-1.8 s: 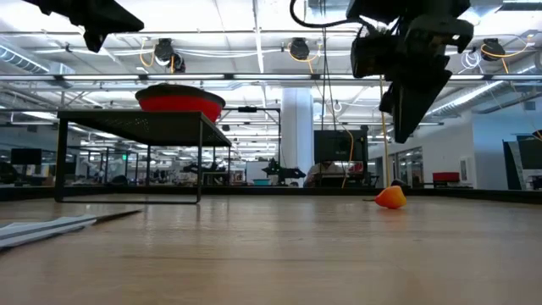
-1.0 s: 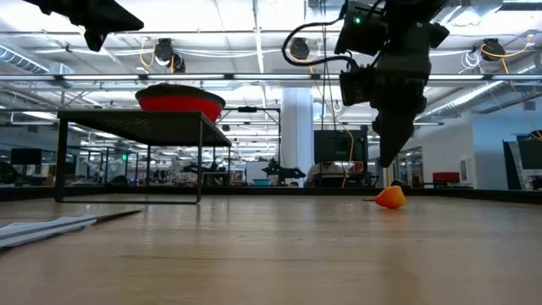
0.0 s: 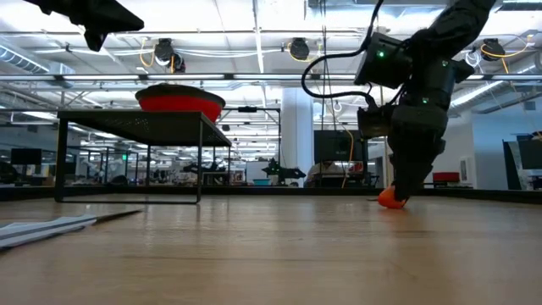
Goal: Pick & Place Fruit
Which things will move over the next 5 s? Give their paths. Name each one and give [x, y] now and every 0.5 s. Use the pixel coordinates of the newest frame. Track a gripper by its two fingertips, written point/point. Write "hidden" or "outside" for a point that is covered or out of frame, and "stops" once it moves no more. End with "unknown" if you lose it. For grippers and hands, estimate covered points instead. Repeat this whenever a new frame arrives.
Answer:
orange-red toy pear: [392, 197] [391, 197] [392, 197] [387, 190] [357, 131] [325, 33] [317, 8] hidden hidden hidden hidden
robot's left gripper: [144, 26]/[144, 24] [146, 22]/[146, 20] [146, 22]/[146, 20] [146, 22]/[146, 20] outside outside outside outside outside outside outside
robot's right gripper: [397, 200]/[398, 205] [393, 201]/[392, 205] [391, 201]/[387, 204] [391, 202]/[389, 203] [355, 134]/[353, 143] [317, 19]/[314, 33] [312, 2]/[309, 16] outside stops

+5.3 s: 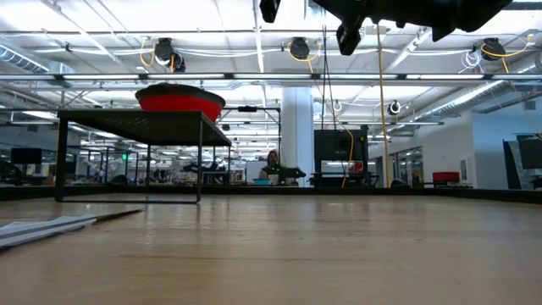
orange-red toy pear: hidden hidden [302, 5] [242, 34] [207, 52] [183, 65] [158, 79] [152, 87] hidden hidden hidden
robot's left gripper: outside outside outside [251, 22]/[251, 22] [187, 57]/[187, 57] [167, 74]/[167, 74] [164, 77]/[164, 77] [162, 88]/[162, 88] [170, 86]/[170, 86] [167, 90]/[167, 90] [163, 90]/[167, 90]
robot's right gripper: outside outside outside/[314, 13] [333, 23]/[326, 49] [333, 25]/[326, 49] [342, 31]/[334, 52] [373, 33]/[366, 47] [398, 60]/[394, 69] [415, 66]/[412, 73] stops

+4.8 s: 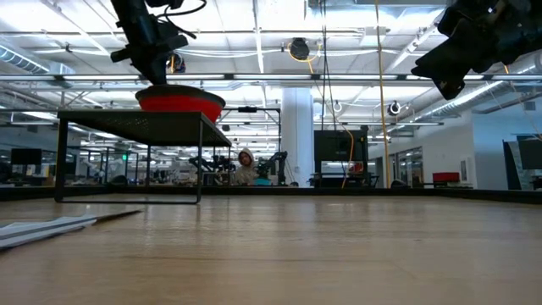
robot's left gripper: [165, 90]/[166, 90] [163, 74]/[174, 72] [178, 37]/[184, 30] [179, 6]/[180, 1] [184, 5]/[184, 5] [170, 25]/[170, 25] [112, 47]/[112, 47] [76, 118]/[82, 116] [33, 171]/[84, 161] outside/[71, 231] outside/[37, 244]
robot's right gripper: [416, 66]/[413, 72] [416, 66]/[413, 72] [417, 67]/[413, 72] [418, 80]/[415, 85] [419, 77]/[417, 81] [421, 92]/[419, 96] stops

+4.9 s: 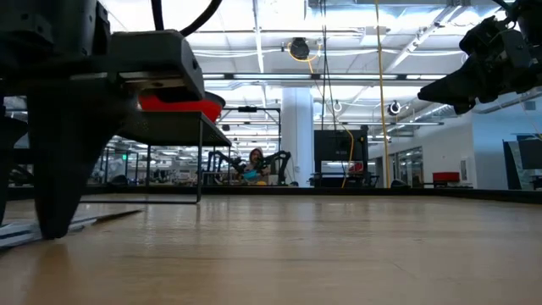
white-handled knife: [58, 226] [61, 225] [71, 223] [92, 199] [128, 177] [193, 116] [258, 2] hidden [253, 14] [217, 50] [190, 68]
robot's left gripper: outside/[51, 241] outside/[1, 248] [25, 237]/[33, 236] [55, 214]/[61, 213] [145, 180]/[147, 179] [209, 125]/[210, 124] outside outside [251, 22]/[252, 19] [188, 63]/[188, 62] [141, 79]/[140, 79]

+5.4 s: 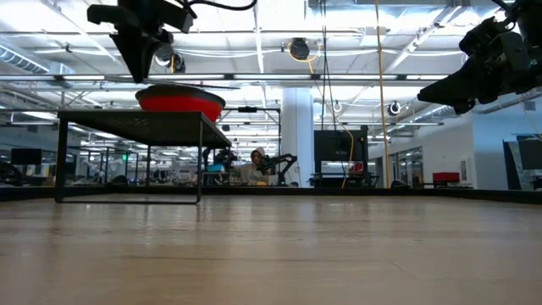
white-handled knife: [168, 82] [153, 92] [144, 103] [148, 110] hidden hidden hidden hidden hidden hidden hidden
robot's left gripper: [138, 83]/[136, 83] [122, 88]/[121, 88] [122, 107]/[120, 107] [128, 111]/[127, 112] [122, 117]/[120, 117] [126, 119]/[124, 119] [125, 119]/[123, 120] [123, 119]/[120, 120] [121, 119]/[117, 120] [126, 96]/[123, 97] [130, 49]/[128, 47]

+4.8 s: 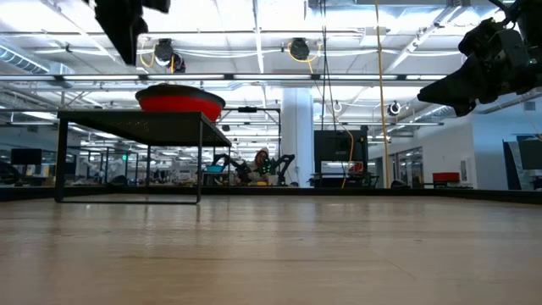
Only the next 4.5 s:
robot's left gripper: [129, 68]/[126, 67] [123, 21]/[123, 20] outside [103, 1]/[103, 0] [94, 22]/[94, 22] [113, 41]/[112, 41] [127, 71]/[127, 71] [131, 72]/[130, 71] stops
robot's right gripper: [421, 94]/[419, 98] [421, 94]/[419, 98] [421, 94]/[419, 98] [421, 94]/[419, 98] [421, 94]/[419, 98] [421, 94]/[419, 98] [421, 94]/[419, 98] [421, 94]/[419, 98] [419, 79]/[414, 84] [420, 97]/[416, 101]

